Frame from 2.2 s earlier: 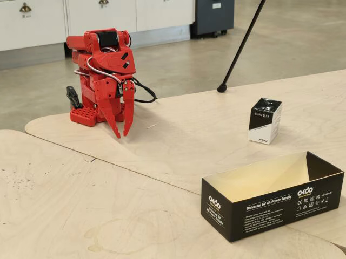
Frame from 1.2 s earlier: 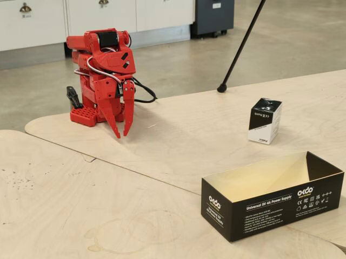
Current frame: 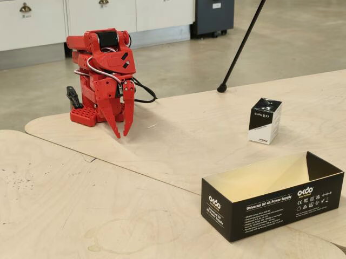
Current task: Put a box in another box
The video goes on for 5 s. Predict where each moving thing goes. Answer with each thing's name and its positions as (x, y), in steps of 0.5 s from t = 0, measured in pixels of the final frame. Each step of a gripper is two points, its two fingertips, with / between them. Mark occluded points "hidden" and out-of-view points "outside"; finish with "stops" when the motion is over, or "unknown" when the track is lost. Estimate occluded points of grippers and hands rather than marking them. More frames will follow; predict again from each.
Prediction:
small black and white box: (265, 121) (265, 121) (265, 121) (265, 121) (265, 121) (265, 121) (265, 121) (265, 121) (263, 120) (262, 118) (263, 107)
red robot gripper: (119, 138)/(125, 135) (119, 138)/(125, 135) (120, 138)/(127, 136) (129, 120)/(144, 111) (179, 80)/(209, 65) (223, 75)/(260, 64) (239, 88)/(279, 79) (248, 100)/(290, 91) (251, 112)/(287, 105) (251, 124)/(281, 119) (254, 121)/(280, 116)

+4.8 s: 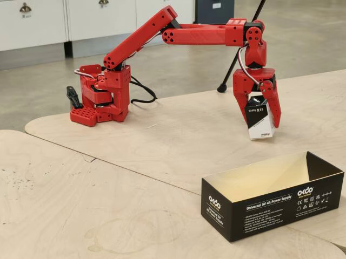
small black and white box: (261, 118) (265, 92) (255, 77) (272, 107) (287, 124) (292, 155) (293, 169) (289, 172) stops
red robot gripper: (251, 131)/(277, 127) (257, 105)/(285, 99) (244, 92)/(276, 80) (261, 122)/(294, 109) (278, 140)/(310, 121) (274, 158)/(309, 132) (255, 148)/(294, 124) (226, 121)/(269, 102) (166, 106)/(187, 100) (143, 132)/(147, 129) (135, 137)/(139, 135)

